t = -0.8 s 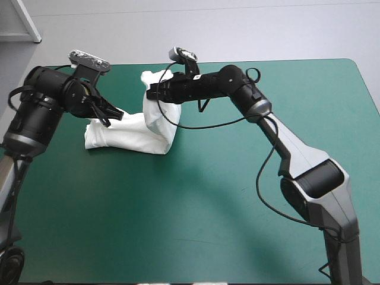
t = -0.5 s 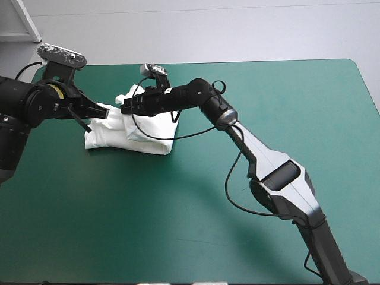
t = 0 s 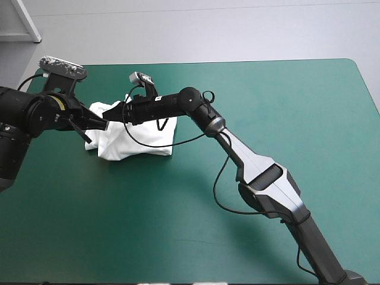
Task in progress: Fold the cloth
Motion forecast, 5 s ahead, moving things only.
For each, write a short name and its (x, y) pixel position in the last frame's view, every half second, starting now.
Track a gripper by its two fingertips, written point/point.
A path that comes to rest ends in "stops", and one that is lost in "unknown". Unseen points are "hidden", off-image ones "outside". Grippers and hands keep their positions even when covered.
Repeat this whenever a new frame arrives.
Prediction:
white cloth: (131, 131) (131, 131) (131, 129) (130, 130) (131, 129) (187, 107) (247, 89) (280, 88) stops
left gripper: (78, 107)/(81, 106) (71, 111)/(75, 109) (66, 113)/(69, 112) (65, 113)/(69, 112) (65, 113)/(69, 112) (66, 114)/(70, 113) (66, 114)/(70, 113) (67, 113)/(71, 112) (70, 110)/(73, 109) (86, 115)/(90, 115) (100, 173)/(103, 173)
right gripper: (103, 117)/(103, 113) (119, 107)/(118, 102) (146, 106)/(147, 100) (156, 118)/(160, 111) (159, 144)/(161, 139) (216, 113)/(217, 108) (276, 98)/(277, 94) (309, 97)/(310, 92) (317, 72)/(318, 64) (308, 112)/(311, 105) (309, 174)/(311, 169)

